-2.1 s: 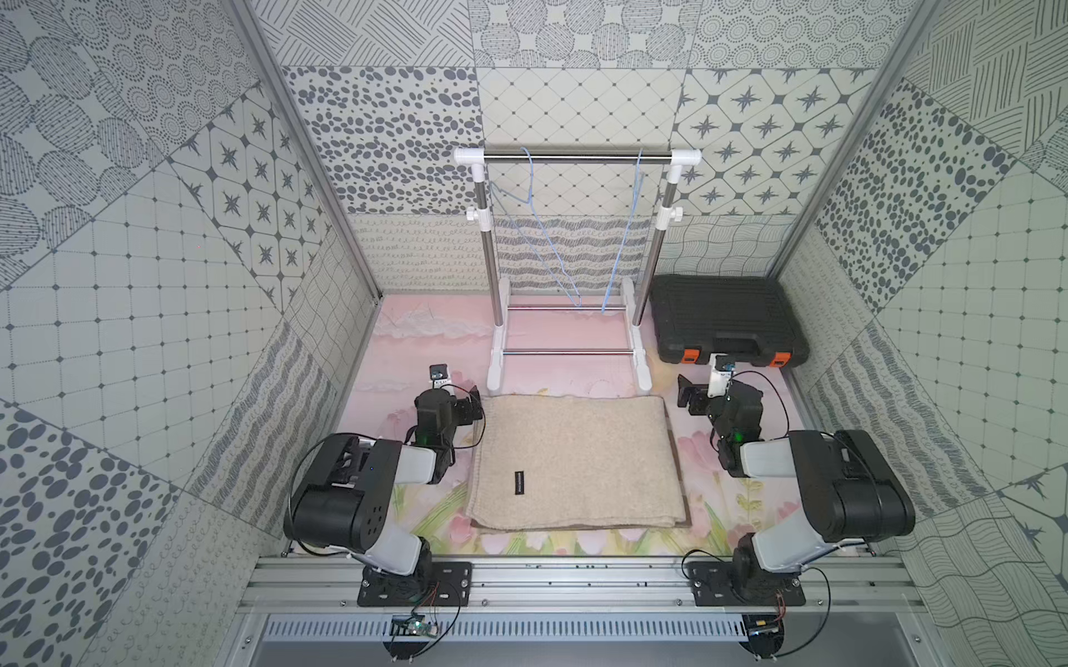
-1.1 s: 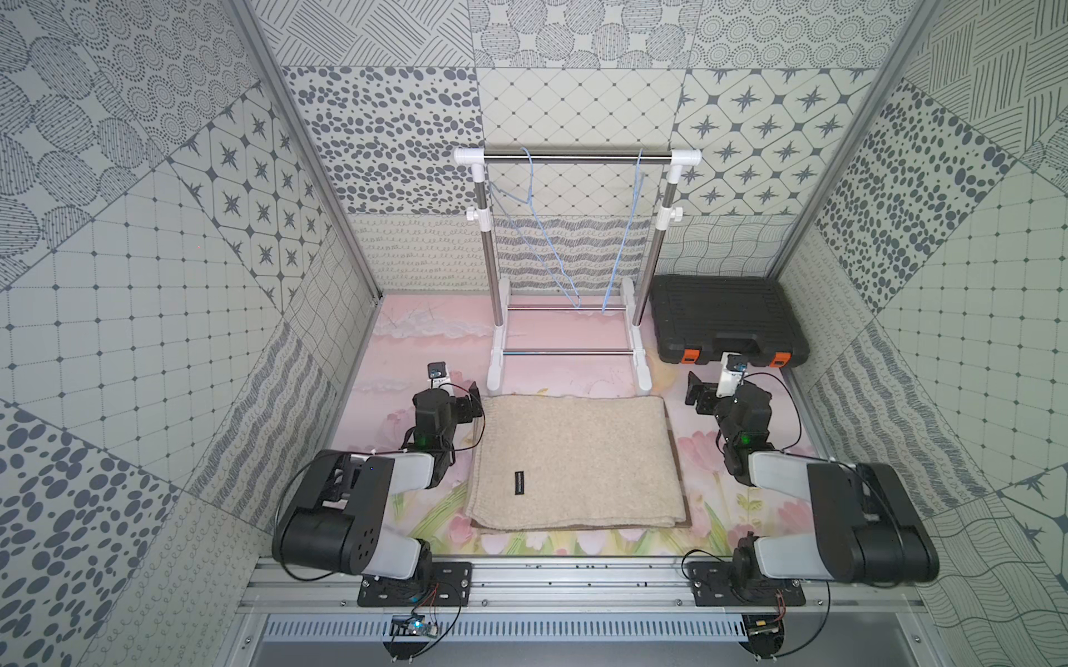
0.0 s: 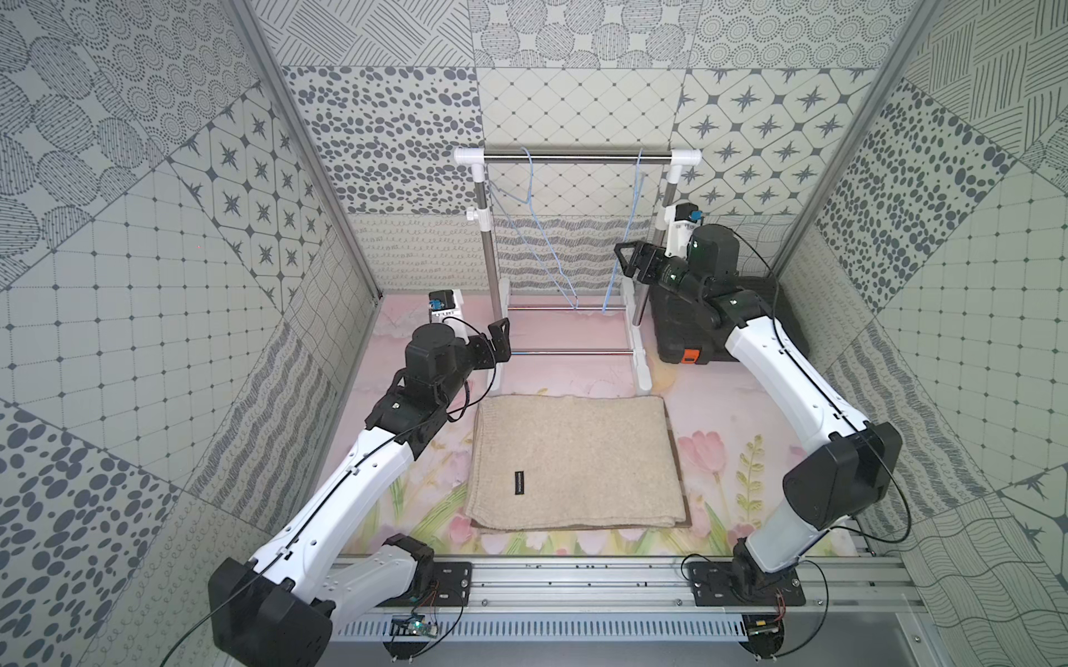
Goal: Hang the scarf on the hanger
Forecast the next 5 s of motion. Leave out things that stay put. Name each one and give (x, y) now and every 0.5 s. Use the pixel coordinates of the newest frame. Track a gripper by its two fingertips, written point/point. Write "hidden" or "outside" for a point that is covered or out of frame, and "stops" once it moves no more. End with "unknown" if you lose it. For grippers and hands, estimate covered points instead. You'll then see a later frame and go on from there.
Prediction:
light blue hanger: (627, 237) (636, 242) (636, 256) (620, 356) (590, 434) (586, 452) stops
robot's left gripper: (464, 326)/(506, 321) (470, 331)/(511, 326) (479, 325)/(520, 321) (509, 325)/(547, 324) (519, 399)/(551, 393) (518, 436)/(548, 427) (539, 437)/(557, 430) (515, 456)/(542, 441) (501, 447)/(530, 430) stops
robot's right gripper: (615, 247)/(643, 254) (616, 252)/(617, 252) (620, 250)/(622, 250) (602, 411)/(603, 411) (569, 460)/(571, 460) (572, 480)/(573, 479) (577, 487)/(578, 486) (552, 498)/(570, 487) (625, 437)/(658, 440) (649, 455)/(677, 460) (654, 457)/(655, 458)

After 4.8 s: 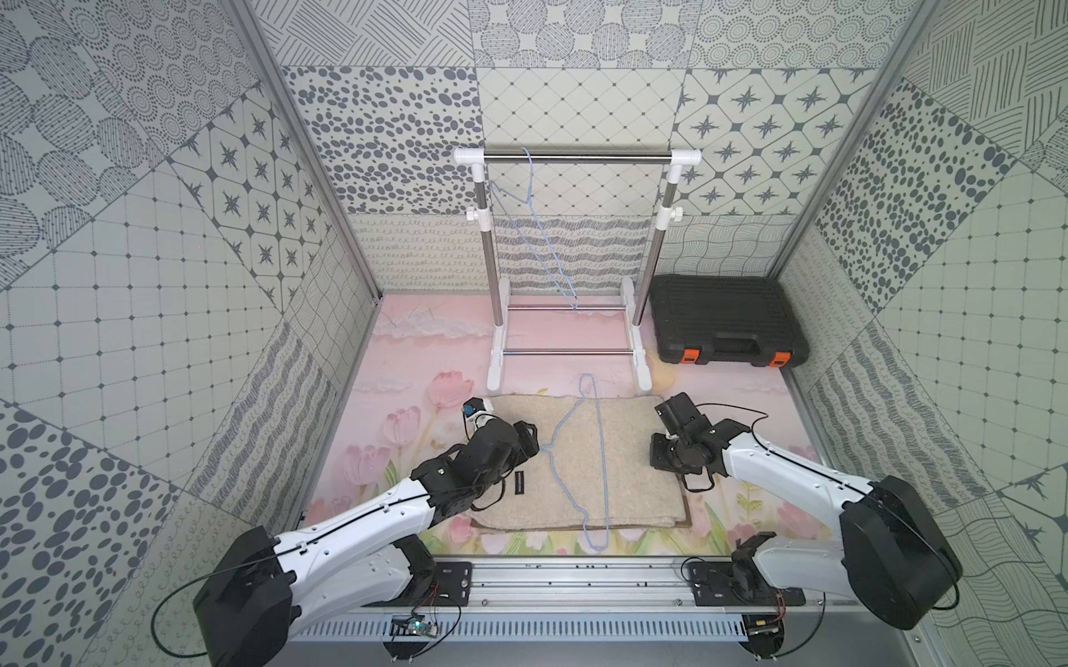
beige scarf: (576, 462) (567, 462) (552, 462) (545, 460) stops
robot's left gripper: (505, 444)/(534, 428) (505, 444)/(534, 428) (508, 447)/(535, 430) (517, 463)/(534, 444) (524, 456)/(535, 436) (521, 443)/(531, 424) (522, 447)/(531, 431) (524, 439)/(529, 432) (530, 430)/(530, 429) (544, 426)/(545, 425) (550, 423)/(550, 422)
robot's right gripper: (654, 457)/(663, 459) (644, 451)/(645, 451) (565, 443)/(566, 443) (561, 451)/(581, 452) (570, 462)/(570, 462) (567, 461)/(568, 461) (567, 461)/(567, 461) (563, 462)/(563, 462) (559, 462)/(560, 462) (554, 462)/(554, 462) (547, 464)/(561, 459)

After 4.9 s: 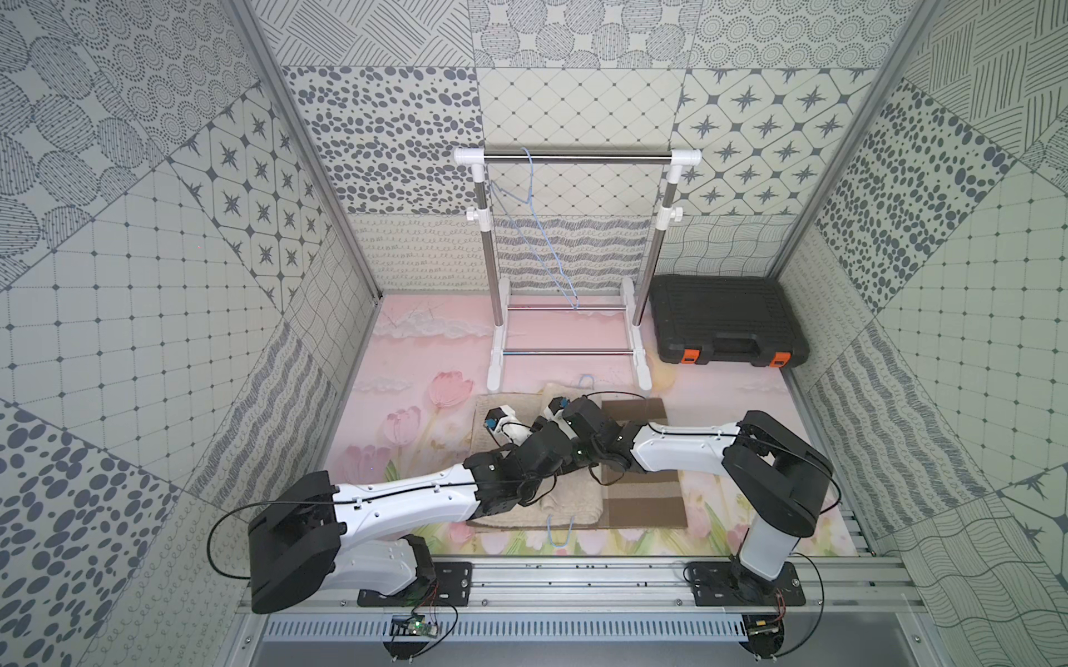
robot's left gripper: (554, 424)/(554, 423) (514, 442)/(514, 441) (518, 440)/(519, 438) (519, 433)/(525, 419) (515, 438)/(520, 429) (521, 422)/(522, 420) (529, 422)/(531, 421) (531, 424)/(532, 423) (536, 424)/(537, 422) (541, 423)/(542, 421) (545, 419)/(546, 417)
robot's right gripper: (541, 462)/(556, 458) (551, 462)/(552, 461) (550, 462)/(552, 461) (550, 462)/(552, 461) (550, 462)/(551, 461) (549, 462)/(550, 461) (544, 462)/(546, 461) (547, 467)/(561, 462) (567, 473)/(583, 468) (560, 469)/(569, 467) (553, 463)/(569, 461)

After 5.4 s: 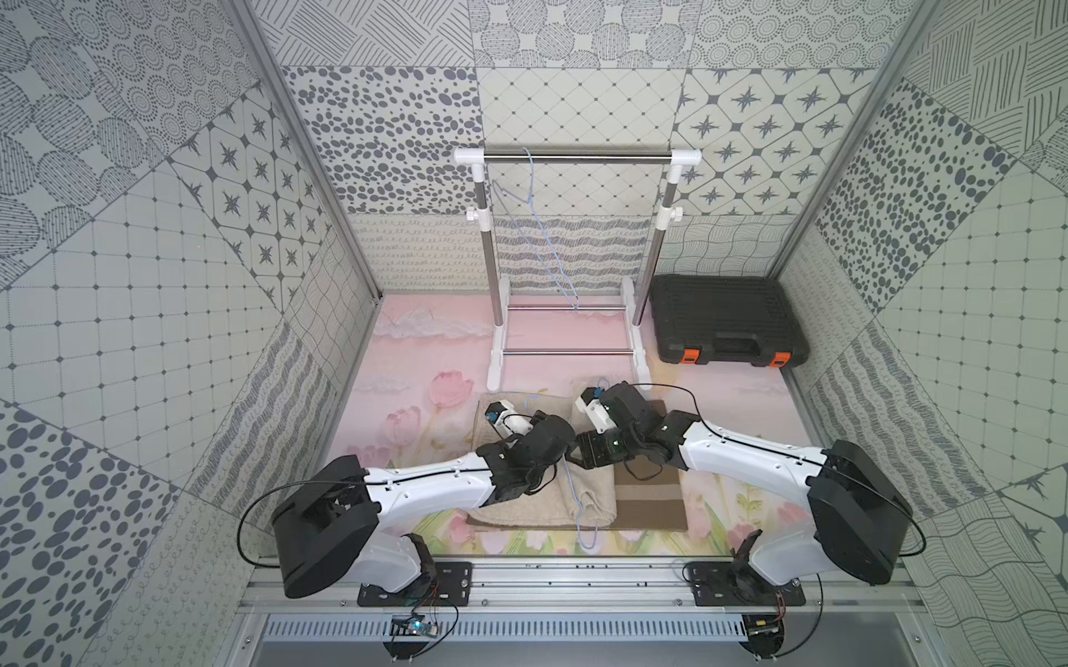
robot's left gripper: (549, 419)/(550, 417) (551, 419)/(552, 417) (552, 419)/(553, 417) (538, 433)/(550, 417) (563, 448)/(577, 439) (581, 447)/(591, 441) (578, 457)/(590, 452) (587, 478)/(600, 474) (576, 481)/(589, 475) (582, 461)/(592, 454) (588, 455)/(597, 447)
robot's right gripper: (566, 457)/(582, 454) (564, 448)/(579, 444) (562, 457)/(564, 457) (571, 452)/(572, 452) (574, 448)/(575, 448) (579, 453)/(579, 453) (581, 442)/(582, 442) stops

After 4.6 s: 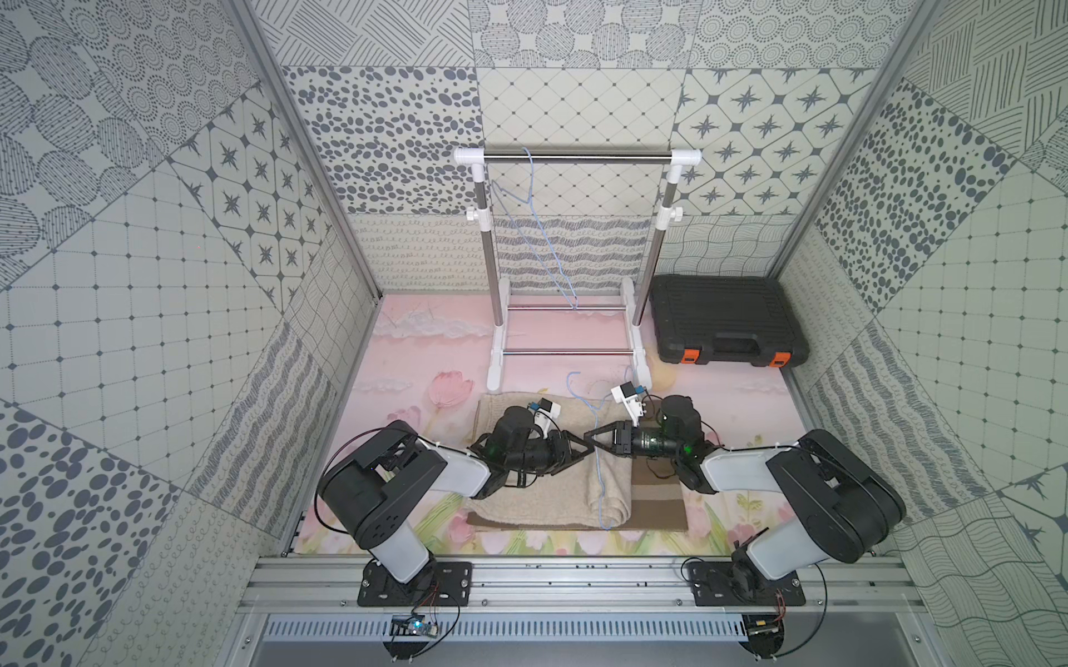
beige scarf: (551, 460) (551, 460) (551, 460) (546, 459) (540, 458) (535, 456) (529, 455) stops
robot's left gripper: (584, 457)/(594, 450) (590, 455)/(599, 447) (604, 451)/(605, 449) (601, 448)/(602, 448) (564, 433)/(564, 433) (523, 423)/(523, 423) (496, 426)/(497, 426) (482, 450)/(502, 436) (491, 438)/(513, 424) (495, 458)/(517, 447) (510, 437)/(511, 436)

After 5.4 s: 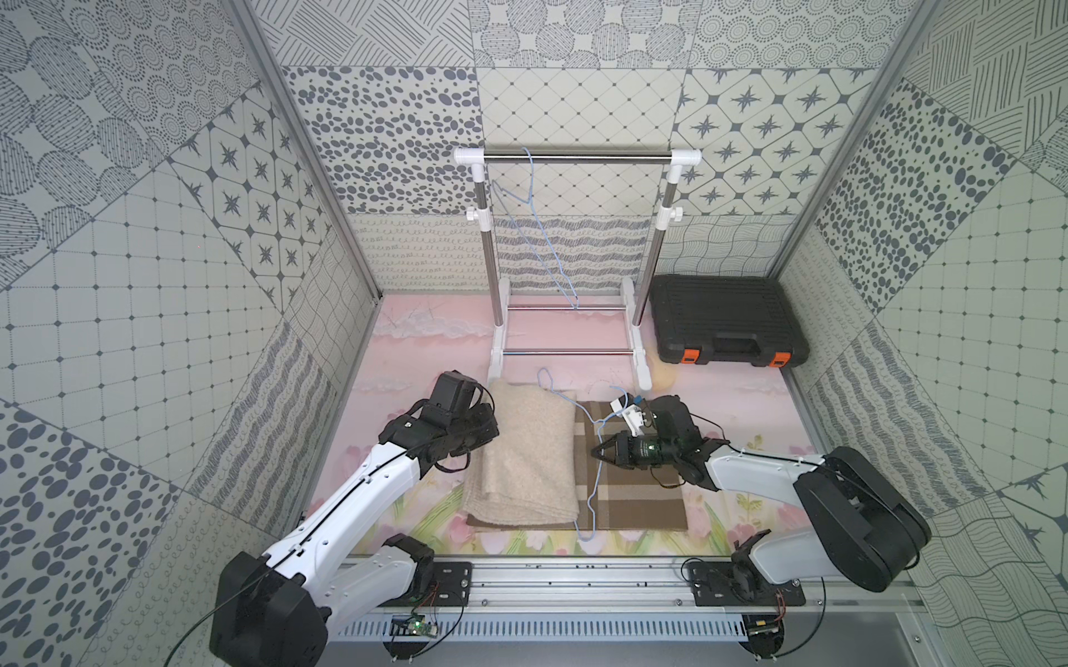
light blue hanger: (582, 450) (581, 437) (581, 416) (596, 385) (631, 388) (651, 373) (642, 320) (634, 268) (630, 238) stops
beige scarf: (522, 454) (525, 452) (537, 439) (577, 409) (612, 419) (632, 408) (624, 358) (616, 307) (613, 279) (618, 284) (623, 289)
robot's left gripper: (492, 426)/(493, 426) (484, 457)/(489, 455) (472, 426)/(503, 409) (478, 386)/(507, 369) (500, 375)/(526, 360) (513, 369)/(537, 354) (515, 362)/(538, 346) (507, 350)/(529, 333) (502, 337)/(524, 320) (509, 333)/(530, 318) (514, 333)/(535, 318)
robot's right gripper: (592, 454)/(593, 454) (600, 453)/(601, 453) (581, 416)/(582, 416) (591, 378)/(592, 377) (627, 391)/(628, 391) (664, 368)/(666, 368) (639, 291)/(640, 291) (632, 244)/(634, 244) (618, 223)/(620, 223) (613, 221)/(614, 222) (612, 229)/(617, 232)

